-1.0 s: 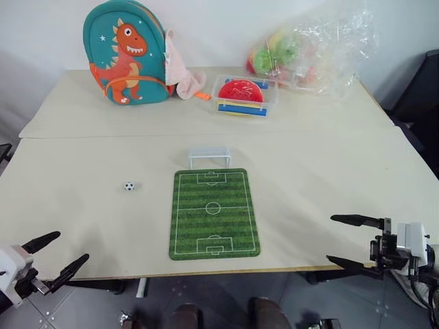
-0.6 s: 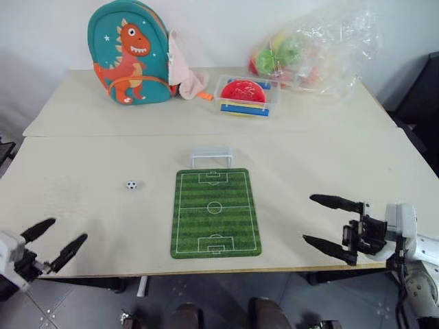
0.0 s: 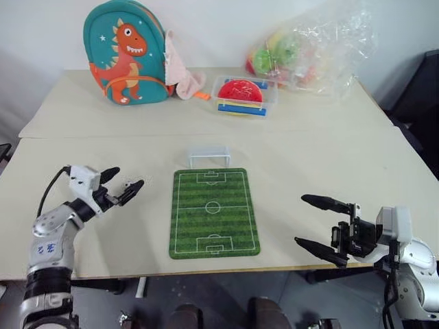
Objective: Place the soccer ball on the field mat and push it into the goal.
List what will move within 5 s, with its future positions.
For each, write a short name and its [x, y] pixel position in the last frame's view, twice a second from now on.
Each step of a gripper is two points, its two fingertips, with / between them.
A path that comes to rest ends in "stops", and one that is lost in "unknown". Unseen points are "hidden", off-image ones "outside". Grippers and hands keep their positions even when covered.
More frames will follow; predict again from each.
small black-and-white soccer ball: [129, 186] [130, 185] [142, 181] [217, 236] [219, 237] [216, 238] [213, 237] [219, 232] [218, 233] [216, 211] [215, 173]
left gripper: [119, 169]/[143, 182] [128, 181]/[140, 188] [143, 176]/[151, 185] [219, 230]/[222, 243] [222, 232]/[224, 245] [215, 219]/[216, 245] [191, 208]/[193, 244] [166, 263]/[167, 270] [204, 260]/[205, 267] [214, 233]/[216, 239] [206, 202]/[209, 207]
right gripper: [301, 197]/[294, 238] [302, 203]/[293, 242] [310, 202]/[301, 241] [324, 227]/[327, 276] [313, 230]/[318, 276] [312, 230]/[317, 274] [311, 227]/[316, 273] [316, 222]/[318, 267] [323, 229]/[326, 274] [322, 222]/[318, 261] [319, 206]/[301, 238]

